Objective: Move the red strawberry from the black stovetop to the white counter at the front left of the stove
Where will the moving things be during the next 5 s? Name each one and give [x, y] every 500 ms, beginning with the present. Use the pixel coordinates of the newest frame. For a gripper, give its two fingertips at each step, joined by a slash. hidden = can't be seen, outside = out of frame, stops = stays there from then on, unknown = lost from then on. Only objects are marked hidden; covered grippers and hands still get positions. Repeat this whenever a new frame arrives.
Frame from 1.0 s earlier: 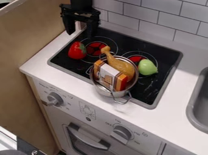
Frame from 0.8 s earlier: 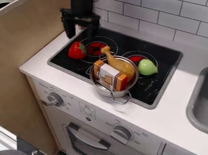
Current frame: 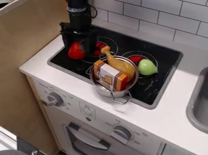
red toy strawberry: [77, 50] [75, 49] [74, 44] [64, 45] [60, 49] [63, 57] [61, 63] [57, 67] [56, 68] [54, 69] [54, 69]
black robot gripper: [68, 52]/[88, 56] [67, 51]/[84, 56] [66, 46]/[83, 50] [56, 48]/[75, 54] [52, 51]/[70, 58] [56, 59]/[72, 65] [54, 64]/[69, 70] [50, 68]/[64, 75] [49, 68]/[63, 76] [47, 67]/[64, 74] [48, 55]/[65, 61]

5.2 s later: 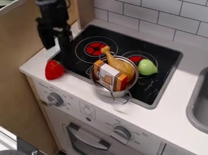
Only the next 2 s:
black robot gripper: [48, 49]/[65, 56] [64, 30]/[85, 35] [93, 24]/[119, 27] [114, 21]/[143, 24] [128, 18]/[158, 23]

